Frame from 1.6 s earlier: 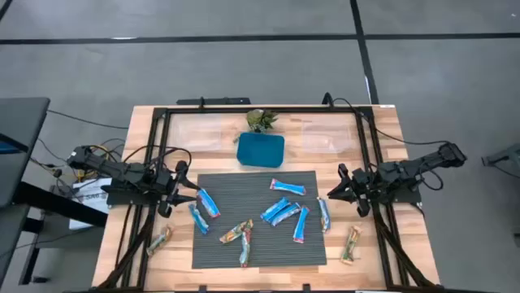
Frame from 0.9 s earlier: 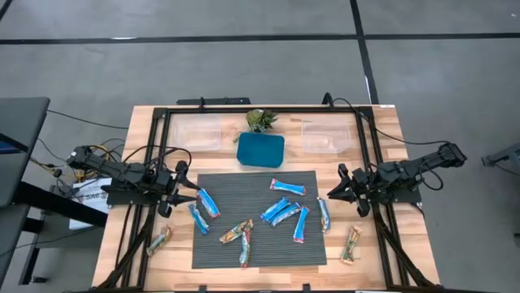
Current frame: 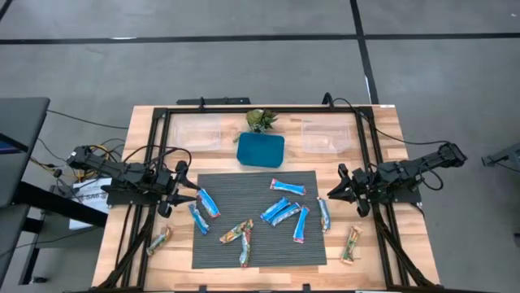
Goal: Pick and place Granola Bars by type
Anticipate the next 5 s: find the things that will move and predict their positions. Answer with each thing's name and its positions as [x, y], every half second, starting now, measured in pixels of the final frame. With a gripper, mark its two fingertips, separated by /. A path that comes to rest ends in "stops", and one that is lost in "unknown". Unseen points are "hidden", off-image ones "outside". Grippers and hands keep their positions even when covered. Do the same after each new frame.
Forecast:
blue granola bar: [208, 203] [208, 203] [208, 203] [208, 203] [208, 203] [208, 203] [209, 196] [210, 181] [212, 166] [210, 148] [203, 129]
robot's left gripper: [201, 191]/[197, 200] [199, 197]/[195, 203] [201, 192]/[198, 195] [204, 198]/[206, 204] [210, 200]/[208, 208] [203, 198]/[200, 206] [210, 199]/[208, 207] [207, 207]/[206, 208] [211, 198]/[211, 198] [197, 133]/[197, 133] [192, 129]/[192, 129]
robot's right gripper: [328, 198]/[327, 196] [328, 198]/[327, 196] [328, 198]/[327, 196] [328, 198]/[327, 196] [328, 197]/[327, 196] [330, 195]/[329, 194] [329, 196]/[328, 194] [329, 196]/[328, 194] [328, 192]/[327, 190] [325, 182]/[325, 181] [320, 163]/[321, 161]

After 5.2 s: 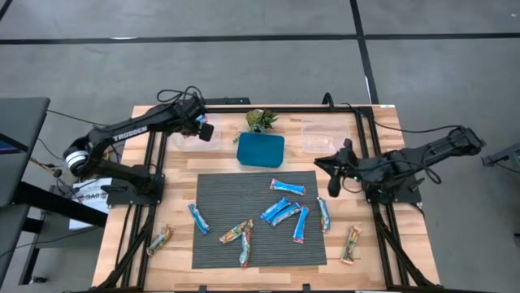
blue granola bar: [200, 121] hidden hidden hidden [206, 131] [206, 131] [206, 131] [206, 131] [206, 131] [206, 131] hidden
blue granola bar: [288, 187] [288, 187] [288, 187] [288, 187] [287, 187] [283, 182] [266, 158] [262, 149] [258, 140] [257, 137] [243, 135]
robot's left gripper: [195, 128]/[195, 128] [194, 128]/[199, 130] [221, 126]/[225, 131] [228, 138]/[231, 144] [229, 142]/[231, 148] [229, 142]/[231, 149] [225, 136]/[229, 140] [246, 134]/[250, 136] [253, 127]/[256, 130] [255, 129]/[255, 129] [242, 125]/[242, 125]
robot's right gripper: [313, 162]/[314, 160] [307, 166]/[308, 164] [303, 179]/[305, 172] [300, 190]/[302, 181] [294, 194]/[296, 186] [289, 190]/[290, 189] [271, 168]/[272, 166] [260, 152]/[260, 151] [258, 150]/[258, 149] [257, 150]/[258, 148] [269, 150]/[271, 146]

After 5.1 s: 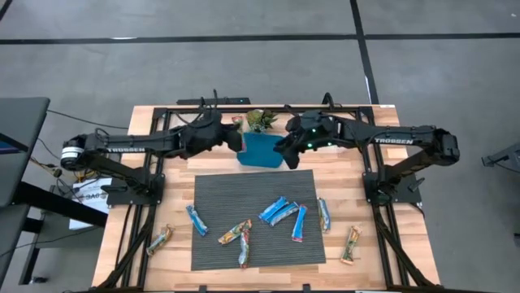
blue granola bar: [240, 134] [200, 133] hidden hidden [204, 137] stops
robot's left gripper: [236, 124]/[236, 124] [201, 123]/[201, 123] [195, 119]/[199, 120] [220, 132]/[225, 136] [223, 164]/[223, 171] [217, 182]/[216, 189] [212, 180]/[211, 188] stops
robot's right gripper: [274, 149]/[277, 145] [285, 150]/[288, 145] [285, 150]/[288, 145] [292, 169]/[295, 165] [300, 203]/[305, 200] [297, 226]/[303, 224] [294, 217]/[300, 216] [286, 219]/[291, 218] [286, 214]/[292, 215] [299, 219]/[305, 219] [302, 221]/[308, 222]

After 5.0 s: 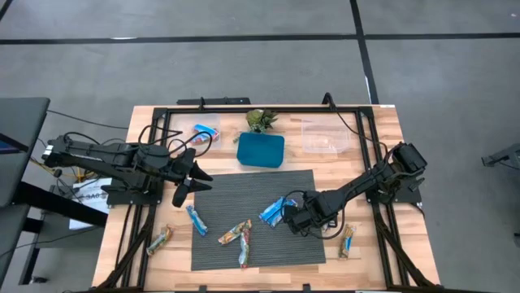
blue granola bar: hidden hidden hidden hidden hidden [269, 191] [264, 187] [261, 184] [259, 182] [225, 150] hidden
robot's left gripper: [213, 180]/[212, 187] [213, 180]/[212, 187] [216, 182]/[215, 189] [239, 184]/[239, 191] [261, 188]/[261, 192] [264, 183]/[265, 186] [265, 185]/[265, 188] [265, 186]/[265, 186] [264, 182]/[264, 182] [236, 146]/[237, 146] [193, 121]/[194, 122]
robot's right gripper: [302, 221]/[308, 222] [306, 223]/[306, 223] [301, 220]/[301, 220] [289, 212]/[289, 212] [277, 202]/[277, 202] [269, 198]/[269, 198] [263, 194]/[263, 194] [263, 194]/[263, 194] [272, 191]/[276, 188] [285, 183]/[292, 177] [276, 174]/[281, 166]

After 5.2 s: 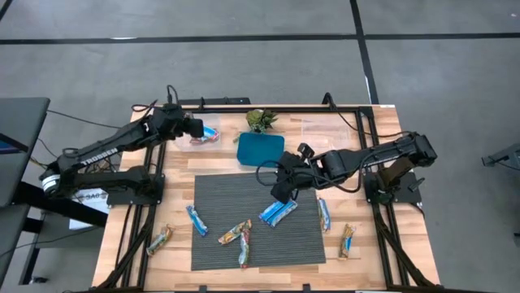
green and blue granola bar: [245, 248] [245, 248] [245, 248] [245, 248] [245, 248] [245, 248] [244, 249] [242, 250] [240, 251] [238, 250] [232, 231]
robot's left gripper: [191, 121]/[194, 122] [189, 121]/[196, 121] [212, 143]/[214, 147] [199, 169]/[199, 174] [200, 181]/[199, 186] [200, 182]/[199, 187] stops
robot's right gripper: [276, 172]/[280, 165] [276, 172]/[280, 165] [272, 192]/[277, 186] [258, 227]/[263, 224] [245, 239]/[251, 236] [244, 241]/[250, 238] [243, 249]/[251, 245] [240, 249]/[244, 246] [241, 250]/[243, 248] [240, 247]/[240, 247] [235, 235]/[235, 235]

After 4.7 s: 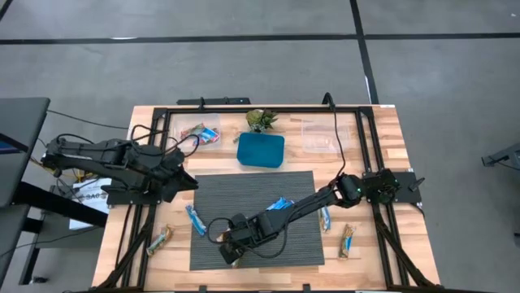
green and blue granola bar: [236, 248] [229, 219] [221, 191] [214, 173] [210, 171] [209, 168] [205, 151] [195, 127] [188, 118] hidden hidden
robot's left gripper: [198, 184]/[198, 188] [202, 186]/[203, 191] [205, 181]/[206, 188] [210, 167]/[211, 173] [214, 166]/[215, 172] [215, 168]/[215, 169] [209, 149]/[210, 149] [200, 125]/[201, 126] [191, 118]/[195, 118] [192, 119]/[198, 120] [219, 124]/[222, 127]
robot's right gripper: [237, 246]/[237, 246] [232, 226]/[232, 226] [227, 192]/[227, 192] [218, 170]/[218, 170] [213, 170]/[213, 170] [213, 169]/[213, 169] [240, 165]/[245, 159] [278, 164]/[283, 156] [281, 166]/[285, 158] [281, 160]/[285, 153] [282, 165]/[286, 157]

